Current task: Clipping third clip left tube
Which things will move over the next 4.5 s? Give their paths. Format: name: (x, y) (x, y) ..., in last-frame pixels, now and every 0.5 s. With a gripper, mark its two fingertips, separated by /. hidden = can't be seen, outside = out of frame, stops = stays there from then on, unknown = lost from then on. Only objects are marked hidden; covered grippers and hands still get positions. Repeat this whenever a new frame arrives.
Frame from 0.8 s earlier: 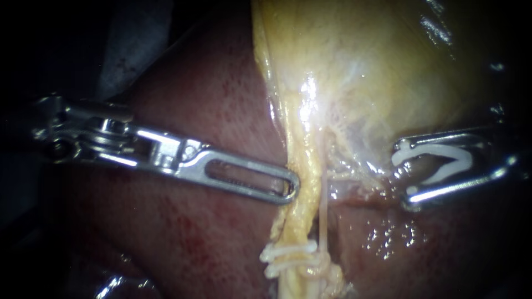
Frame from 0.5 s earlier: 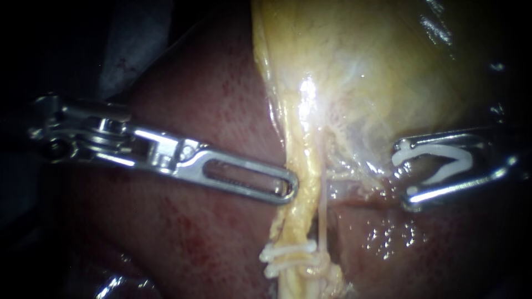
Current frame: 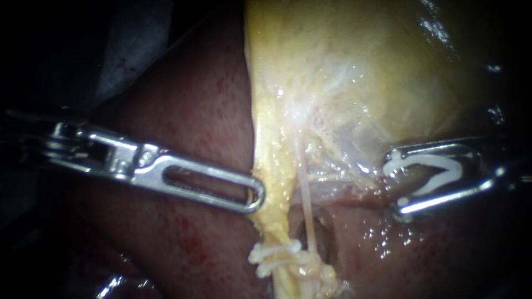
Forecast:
white surgical clip: (423, 177) (384, 203) (337, 219) (307, 228) (289, 231) (268, 235) (263, 233) (264, 229) (262, 225) (259, 223)
yellow tissue tube: (275, 206) (263, 208) (264, 209) (265, 209) (265, 209) (265, 209) (267, 209) stops
left gripper: (263, 198)/(261, 191) (248, 193)/(246, 186) (251, 194)/(249, 188) (254, 196)/(251, 189) (255, 197)/(253, 190) (258, 196)/(255, 189) (259, 195)/(257, 189) stops
right gripper: (387, 154)/(396, 215) (349, 179)/(353, 240) (307, 197)/(307, 254) (282, 205)/(276, 260) (264, 212)/(256, 264) (242, 218)/(238, 269) (235, 217)/(234, 265) (237, 214)/(235, 260) (234, 216)/(231, 245) (230, 218)/(228, 233)

